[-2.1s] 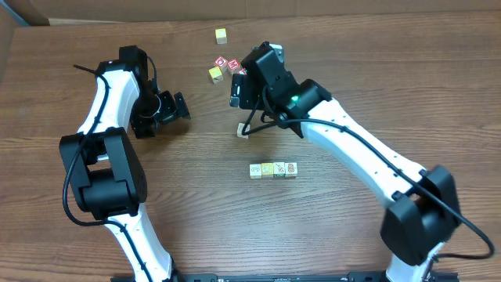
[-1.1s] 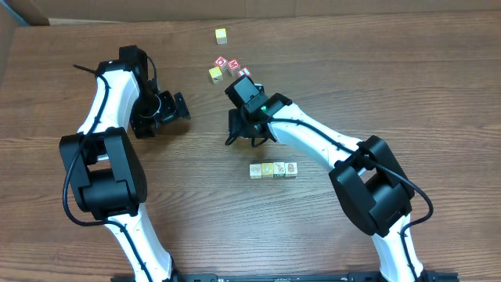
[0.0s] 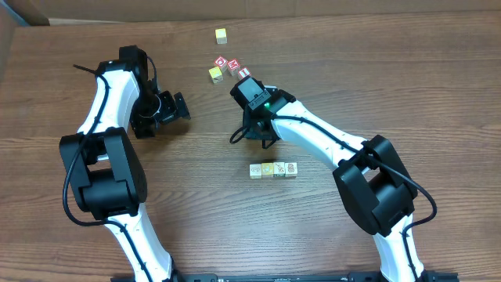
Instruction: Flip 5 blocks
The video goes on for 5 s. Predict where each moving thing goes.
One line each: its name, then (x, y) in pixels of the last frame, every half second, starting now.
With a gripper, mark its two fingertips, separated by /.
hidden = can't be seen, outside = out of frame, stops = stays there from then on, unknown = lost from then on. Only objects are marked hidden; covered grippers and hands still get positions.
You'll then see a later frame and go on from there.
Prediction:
robot's right gripper: (255, 129)/(268, 130) (250, 130)/(266, 131) (246, 131)/(268, 131) (258, 124)/(259, 124) (252, 126)/(252, 126) (244, 134)/(244, 134) (224, 128)/(241, 127) (244, 127)/(265, 126) (245, 129)/(265, 128) (251, 128)/(263, 127) (246, 129)/(256, 128)

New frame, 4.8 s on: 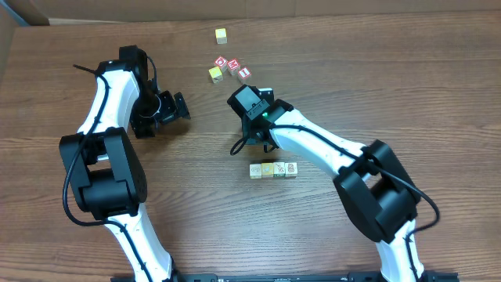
robot's right gripper: (257, 131)/(267, 131) (223, 156)/(233, 154) (227, 178)/(237, 176) (231, 177)/(243, 175) (226, 167)/(245, 163) (218, 177)/(221, 176) (230, 181)/(234, 181) (231, 177)/(235, 176) (232, 172)/(236, 172) (233, 170)/(237, 169) (229, 165)/(236, 164)

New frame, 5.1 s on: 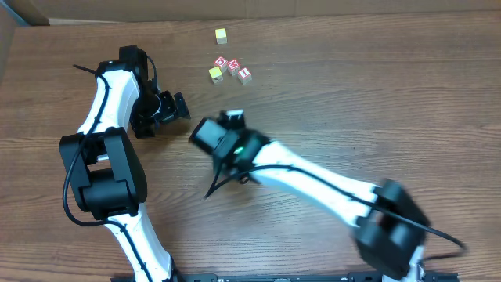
robot's left gripper: (156, 133)/(187, 118) (156, 131)/(186, 115) (185, 136)/(193, 131) (217, 140)/(217, 140) (212, 144)/(212, 144) (215, 164)/(215, 164) (222, 168)/(222, 168) (232, 174)/(232, 174) (232, 177)/(232, 177) (233, 175)/(233, 175) (233, 174)/(233, 174)
robot's right gripper: (231, 156)/(238, 155) (320, 129)/(320, 129) (329, 145)/(329, 145) (328, 147)/(328, 147) (323, 156)/(323, 156) (318, 165)/(318, 165) (314, 168)/(314, 168) (313, 167)/(313, 167) (308, 166)/(308, 166) (299, 169)/(299, 169) (298, 170)/(298, 170)

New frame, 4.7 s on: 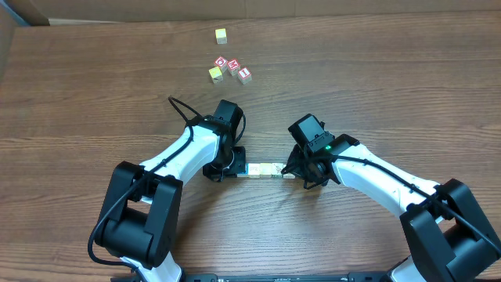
robot's left gripper: (233, 174)/(233, 174) (233, 174)/(233, 174) (227, 164)/(227, 164) (227, 165)/(227, 165) (232, 166)/(232, 166) stops

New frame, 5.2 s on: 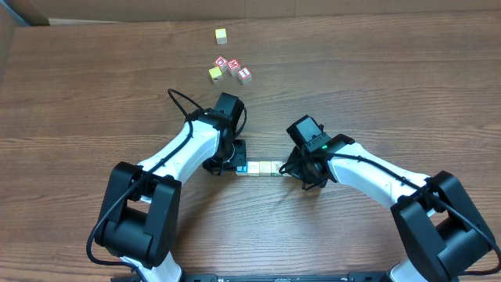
wooden block with blue face: (242, 168) (245, 163) (247, 158) (250, 154) stops
white picture block: (253, 168) (255, 160) (258, 152) (260, 145) (260, 145) (260, 145) hidden hidden hidden hidden hidden
wooden block with yellow face: (265, 168) (268, 152) (270, 137) (272, 124) (272, 124) (272, 124) hidden hidden hidden hidden hidden
white block with green side: (277, 168) (279, 159) (281, 149) (283, 141) (283, 141) hidden hidden hidden hidden hidden hidden
robot's left gripper: (232, 167)/(233, 167) (233, 161)/(233, 161) (236, 154)/(236, 154) (227, 157)/(229, 157) (220, 134)/(225, 133) (234, 125)/(239, 125) (186, 135)/(188, 134) (189, 138)/(193, 136) (199, 142)/(203, 141) stops
robot's right gripper: (297, 172)/(297, 172) (296, 172)/(296, 172) (283, 177)/(283, 177) (291, 184)/(291, 184) (295, 155)/(308, 161) (278, 140)/(290, 143) (250, 141)/(264, 141) (247, 139)/(263, 140) (246, 140)/(264, 140) (248, 139)/(266, 139) (256, 131)/(270, 132)

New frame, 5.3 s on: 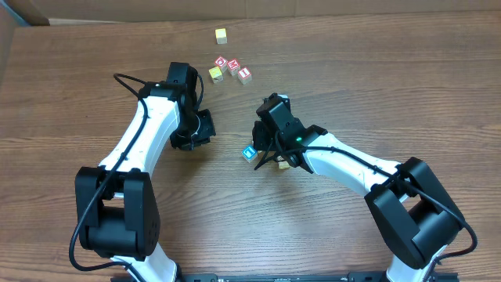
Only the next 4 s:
wooden block with blue face: (250, 154) (250, 154) (243, 157) (235, 158) stops
robot's left gripper: (202, 142)/(206, 141) (202, 142)/(206, 141) (202, 142)/(206, 141) (202, 142)/(206, 141) (202, 140)/(206, 139) (202, 140)/(207, 138) (202, 140)/(207, 138) (202, 142)/(206, 141) (221, 134)/(223, 134)
robot's right gripper: (254, 132)/(268, 133) (247, 137)/(264, 138) (244, 149)/(259, 150) (233, 164)/(252, 165) (254, 140)/(257, 140) (251, 142)/(252, 142) (246, 148)/(246, 148) (244, 149)/(245, 149) (278, 140)/(278, 140)

